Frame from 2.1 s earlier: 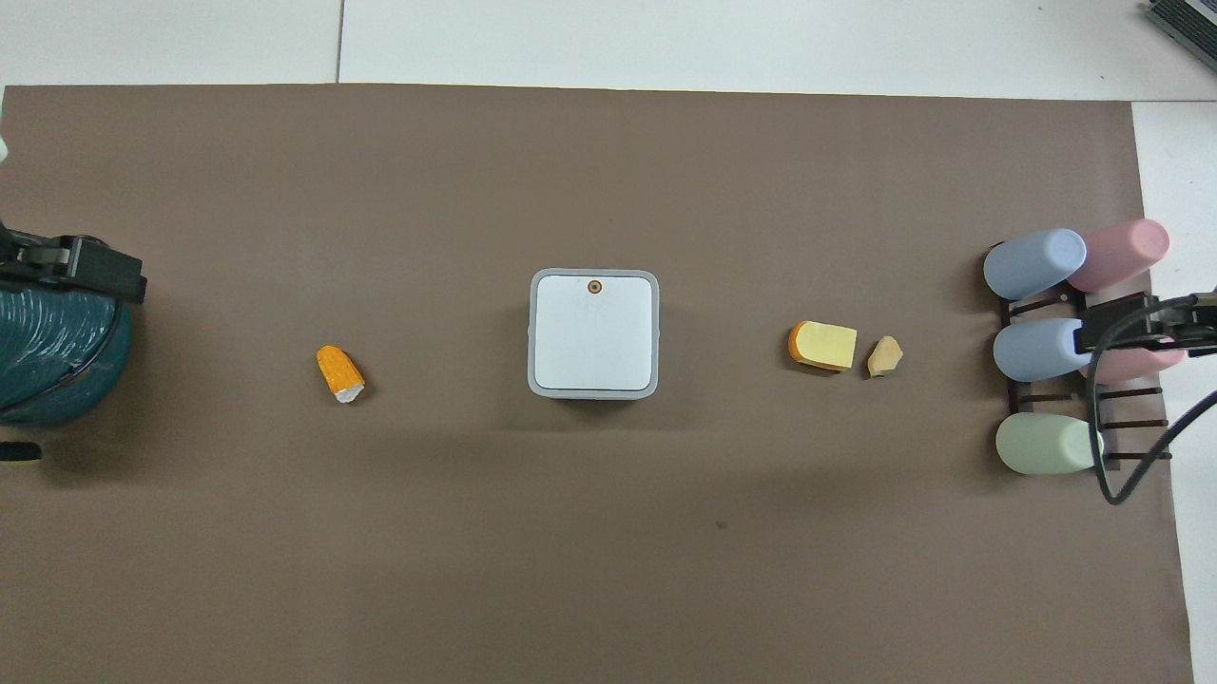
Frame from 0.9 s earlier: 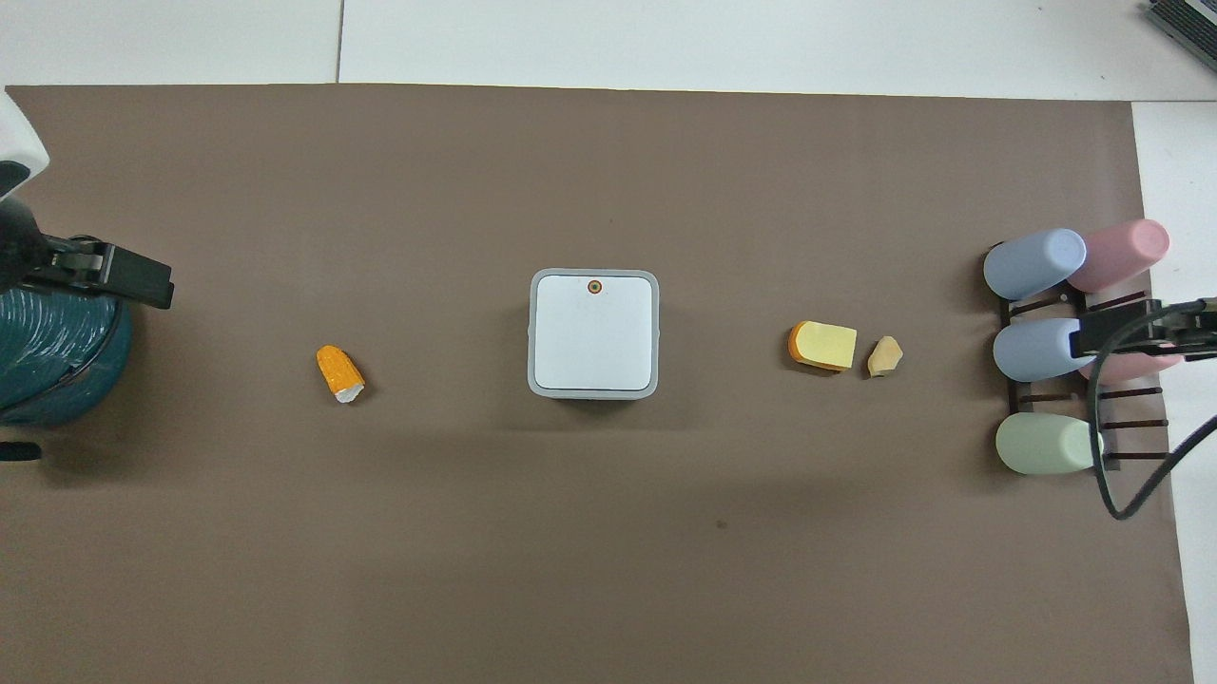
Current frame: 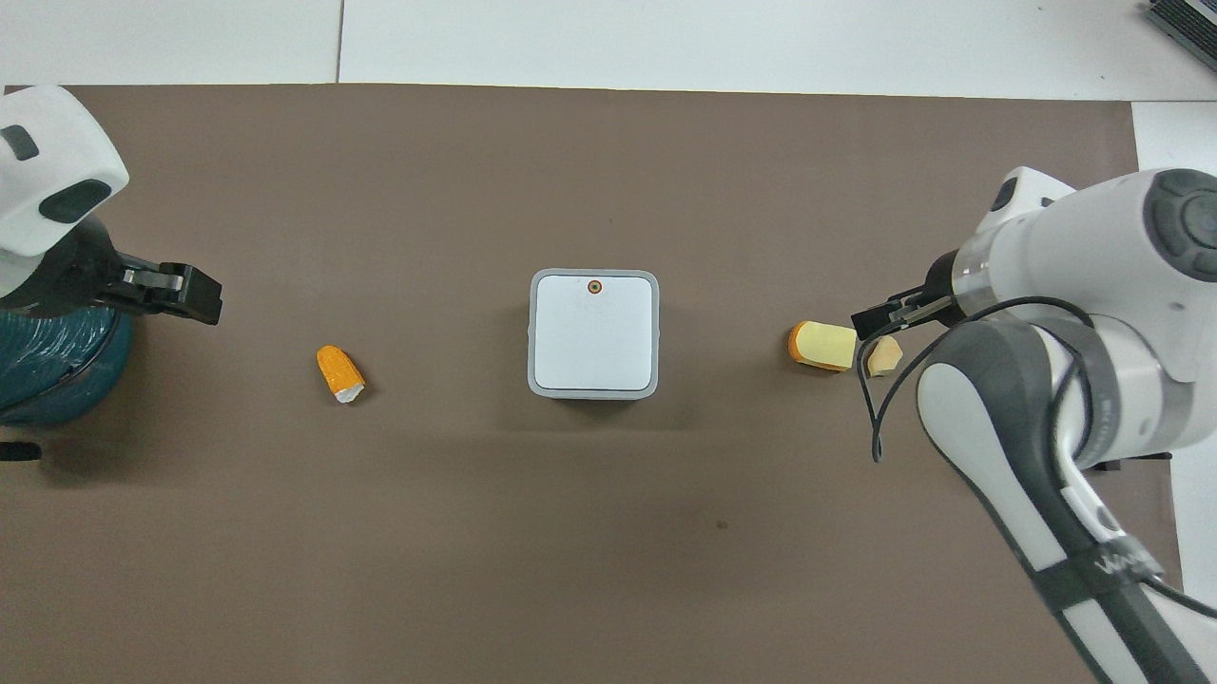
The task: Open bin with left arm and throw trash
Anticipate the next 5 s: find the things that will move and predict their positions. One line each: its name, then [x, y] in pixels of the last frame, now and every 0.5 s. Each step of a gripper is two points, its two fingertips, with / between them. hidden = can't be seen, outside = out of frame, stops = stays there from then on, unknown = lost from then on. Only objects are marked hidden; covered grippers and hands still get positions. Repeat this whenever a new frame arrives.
white bin lid: [593, 332] [593, 332] [593, 332] [593, 332] [593, 332] [593, 332] [593, 332] [593, 332] [593, 353] [593, 376] [593, 376]
large yellow bread chunk: [821, 346] [821, 346] [821, 346] [821, 346] [821, 345] [822, 332] [828, 310] [831, 305] [782, 304] [672, 309] [610, 323]
robot's left gripper: [211, 308]/[133, 300] [314, 321]/[313, 321] [478, 307]/[477, 307] [546, 277]/[545, 277] [587, 276]/[586, 276] [596, 283]/[595, 284] [595, 284]/[595, 285] [592, 282]/[591, 283] [483, 254]/[482, 255] [382, 245]/[355, 253] [353, 286]/[278, 302]
robot's right gripper: [936, 294]/[864, 321] [854, 311]/[795, 338] [852, 332]/[788, 338] [853, 341]/[789, 347] [830, 346]/[804, 348] [823, 343]/[816, 344] [833, 303]/[827, 303] [831, 300]/[825, 299] [811, 303]/[804, 302] [653, 297]/[647, 295] [608, 331]/[591, 326]

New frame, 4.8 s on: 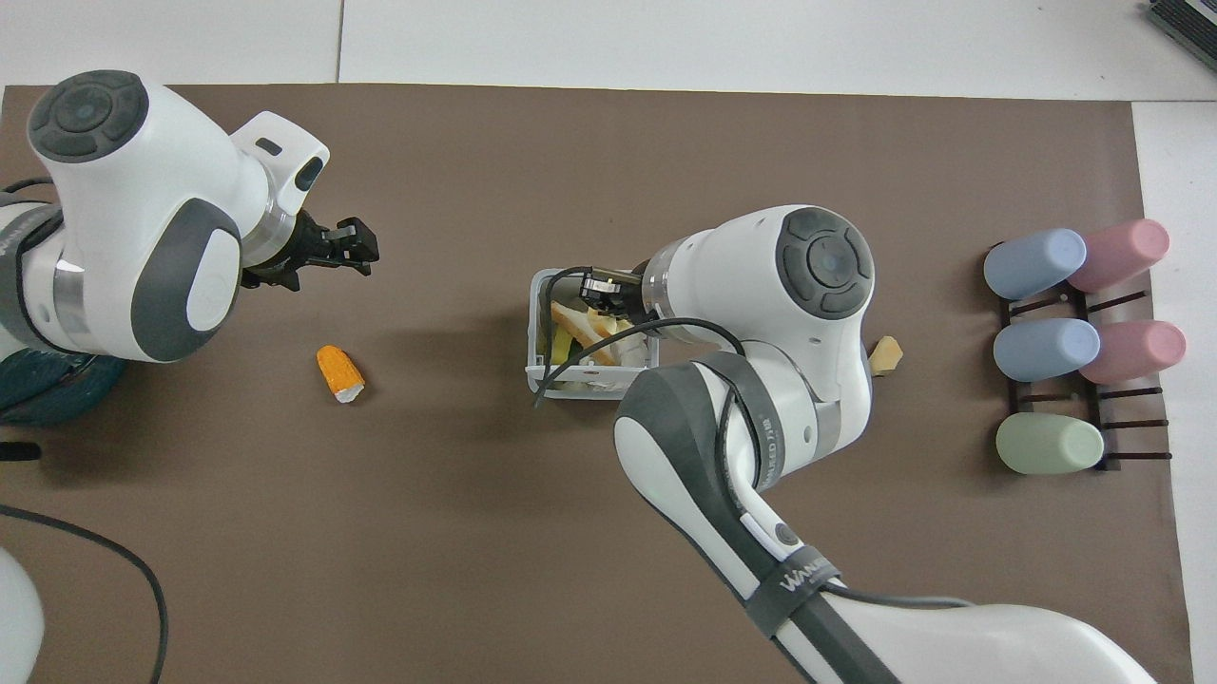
orange scrap with white tip: [340, 374] [340, 374] [340, 374] [340, 374] [343, 375] [354, 352] [410, 293] [561, 296] [603, 325] [614, 319] [614, 317]
large yellow bread chunk: [608, 315] [613, 333] [614, 354] [615, 364] stops
small beige bread piece: [884, 355] [884, 355] [884, 355] hidden [884, 355] [884, 355] [884, 355] [885, 345] [904, 296] [850, 276] [696, 283]
robot's left gripper: [361, 263]/[298, 278] [361, 319]/[289, 334] [370, 354]/[302, 368] [365, 362]/[308, 377] [365, 369]/[328, 382] [365, 357]/[338, 366] [427, 281]/[398, 294] [567, 277]/[540, 296] [609, 304]/[574, 327] [601, 286]/[535, 330] [422, 272]/[334, 297]
robot's right gripper: [614, 309]/[607, 307] [627, 332]/[580, 319] [638, 330]/[568, 310] [789, 259]/[714, 244] [921, 294]/[852, 300] [920, 342]/[858, 354] [908, 355]/[866, 362] [886, 353]/[879, 354] [902, 300]/[896, 300] [844, 280]/[838, 278] [695, 286]/[689, 283]

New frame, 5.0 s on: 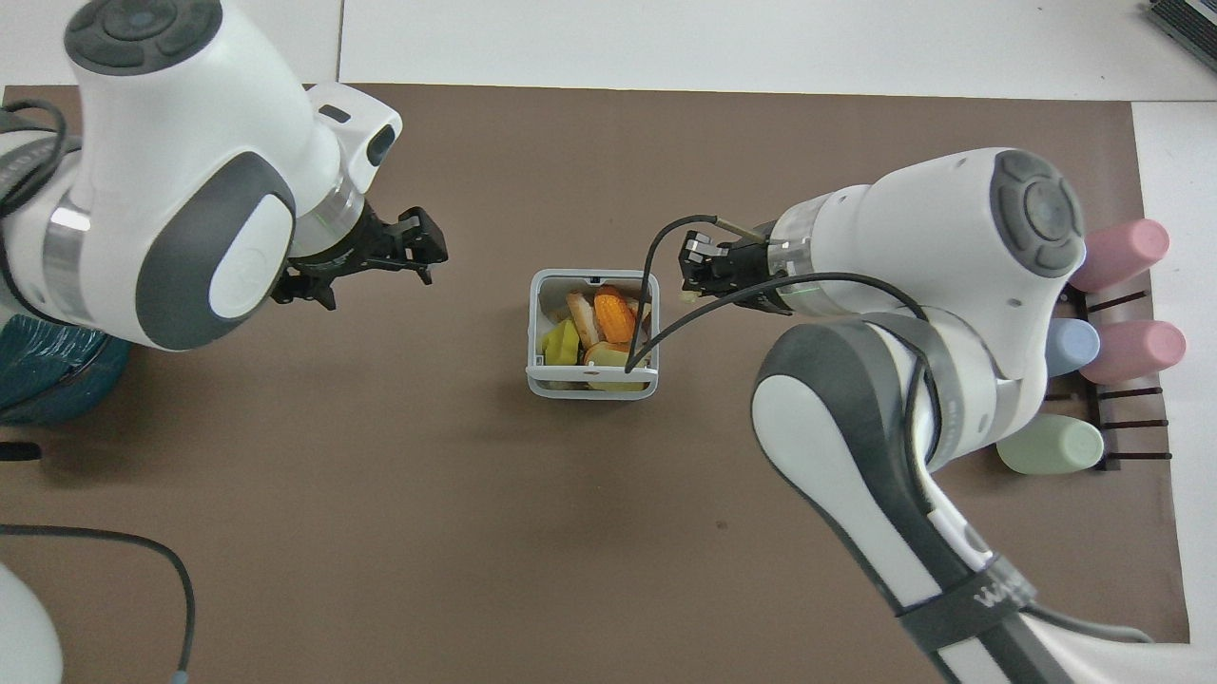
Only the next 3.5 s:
small beige bread piece: [696, 283] [600, 309] [589, 318] stops
robot's left gripper: [422, 272]/[334, 297] [255, 258]/[154, 265] [239, 303]/[135, 308] [230, 311]/[128, 316] [219, 301]/[116, 306] [211, 299]/[106, 305] [168, 279]/[58, 286] [175, 264]/[65, 268]
robot's right gripper: [695, 286]/[689, 283] [617, 317]/[610, 314] [620, 332]/[591, 319] [681, 303]/[613, 272] [886, 252]/[800, 242] [1095, 288]/[995, 278] [1195, 332]/[1084, 325] [1185, 341]/[1076, 336]

